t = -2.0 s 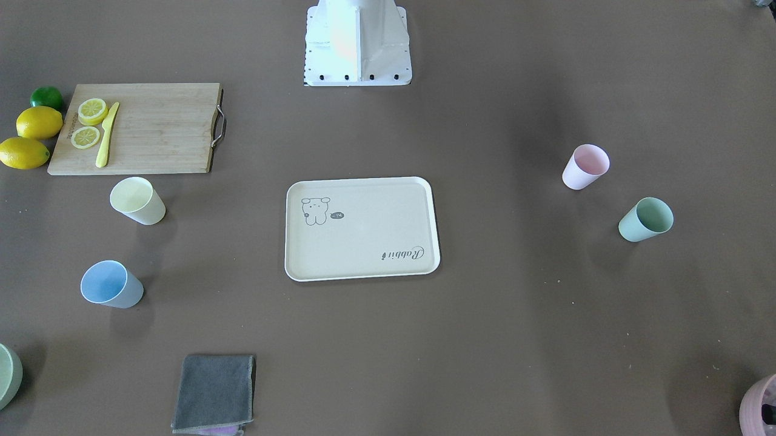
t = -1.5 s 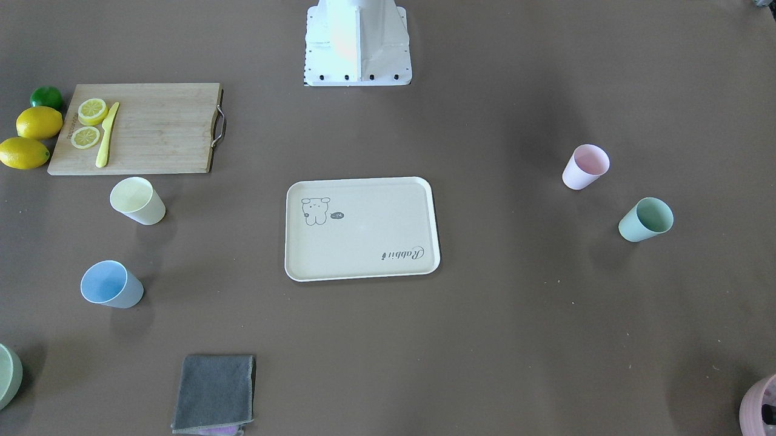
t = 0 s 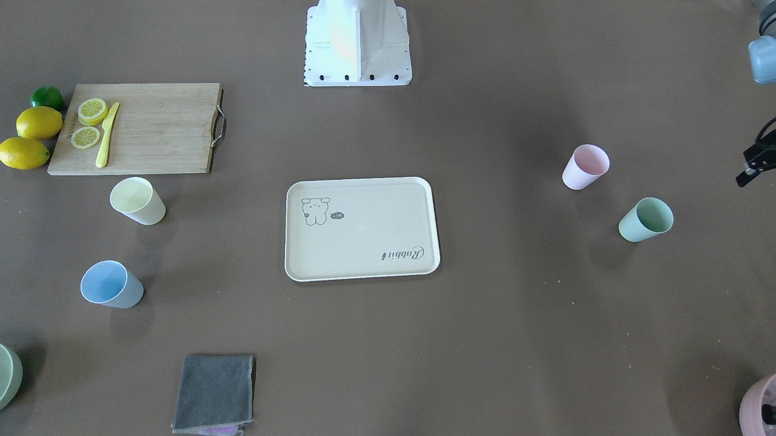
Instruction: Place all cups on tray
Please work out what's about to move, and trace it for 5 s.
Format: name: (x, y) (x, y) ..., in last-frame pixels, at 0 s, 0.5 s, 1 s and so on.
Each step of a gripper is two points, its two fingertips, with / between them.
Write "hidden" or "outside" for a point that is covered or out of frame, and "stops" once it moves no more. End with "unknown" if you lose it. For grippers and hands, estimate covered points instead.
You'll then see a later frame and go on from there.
green cup: (645, 219) (645, 219) (645, 219) (645, 219) (620, 218) (594, 216) (510, 201) (423, 184) (395, 175) (398, 181) (400, 187)
robot's left gripper: outside/(739, 184) (715, 237)/(672, 223) (695, 241)/(660, 230) (687, 231)/(659, 221) (651, 220)/(650, 219) (623, 222)/(622, 222) (520, 202)/(519, 202) (437, 183)/(436, 183) (415, 175)/(414, 175) (416, 185)/(415, 185) (418, 187)/(414, 186)
robot's right gripper: outside outside (4, 152)/outside (5, 153)/outside (4, 153)/outside (12, 154)/outside (54, 165)/(7, 160) (78, 174)/(32, 169) (104, 177)/(57, 174) (110, 180)/(62, 176) (119, 181)/(72, 177)

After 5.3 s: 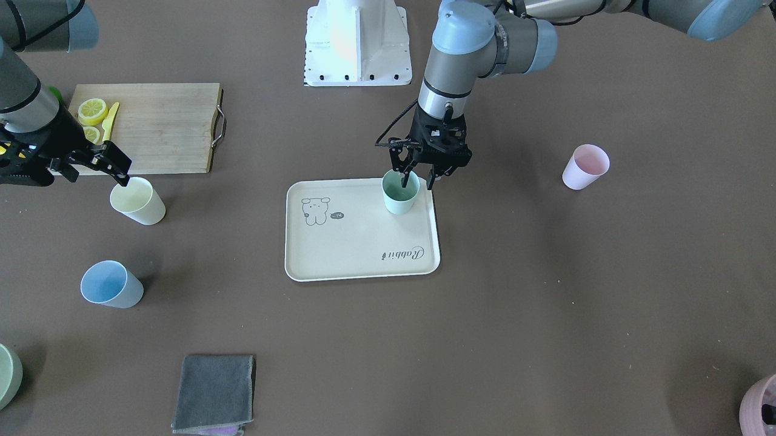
cream cup: (137, 200) (137, 200) (137, 200) (137, 200) (182, 195) (226, 189) (271, 184) (292, 192) (314, 200) stops
robot's left gripper: (429, 187)/(406, 185) (490, 195)/(441, 184) (520, 202)/(469, 189) (522, 203)/(472, 191) (541, 204)/(489, 193) (610, 197)/(559, 186) (660, 184)/(614, 172) (673, 170)/(630, 161) (671, 163)/(630, 155) (647, 160)/(608, 153) (629, 166)/(599, 161)
robot's right gripper: (126, 182)/(79, 179) (127, 187)/(82, 184) (125, 196)/(87, 192) (134, 203)/(104, 199) (144, 192)/(142, 192) (188, 190)/(187, 190) (256, 180)/(255, 180) (289, 179)/(288, 179) (302, 186)/(300, 186) (317, 198)/(295, 193) (311, 186)/(267, 179)

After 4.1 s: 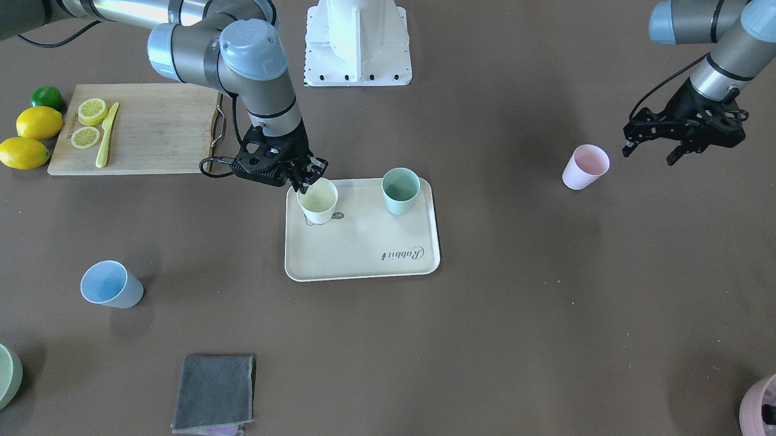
pink cup: (586, 166) (583, 166) (580, 167) (568, 171) (529, 184) (491, 198) (456, 210) (436, 218) (415, 226) (405, 230) (405, 230)
robot's left gripper: (667, 163)/(626, 155) (644, 160)/(606, 153) (622, 167)/(595, 162) (586, 167)/(581, 166) (570, 173)/(569, 173) (519, 197)/(517, 197) (472, 212)/(470, 212) (442, 221)/(441, 221) (423, 228)/(421, 228) (444, 226)/(408, 220) (466, 216)/(419, 205)
robot's right gripper: (304, 190)/(301, 189) (319, 198)/(293, 192) (301, 182)/(256, 175) (241, 182)/(192, 177) (193, 196)/(143, 191) (156, 219)/(103, 215) (122, 249)/(70, 249) (93, 255)/(41, 257) (86, 260)/(34, 261) (86, 266)/(37, 266) (90, 280)/(44, 279)

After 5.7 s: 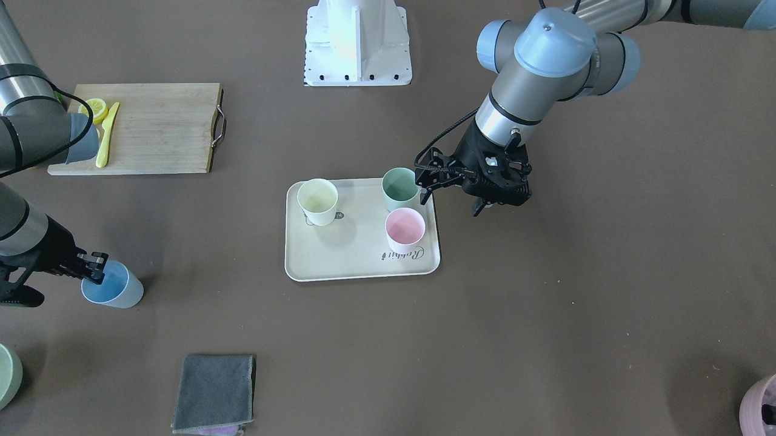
blue cup: (112, 285) (159, 282) (207, 278) (257, 262) (306, 245) (325, 239) stops
robot's left gripper: (471, 212)/(424, 201) (486, 210)/(438, 199) (588, 204)/(537, 190) (671, 204)/(617, 189) (676, 203)/(622, 189) (677, 204)/(623, 190) (737, 195)/(682, 185) outside/(768, 151) outside outside outside
robot's right gripper: (104, 280)/(91, 279) (120, 280)/(118, 279) (193, 275)/(192, 274) (276, 251)/(275, 251) (312, 231)/(309, 230) (316, 244)/(284, 237) (247, 268)/(198, 263) (90, 277)/(35, 280) outside outside outside

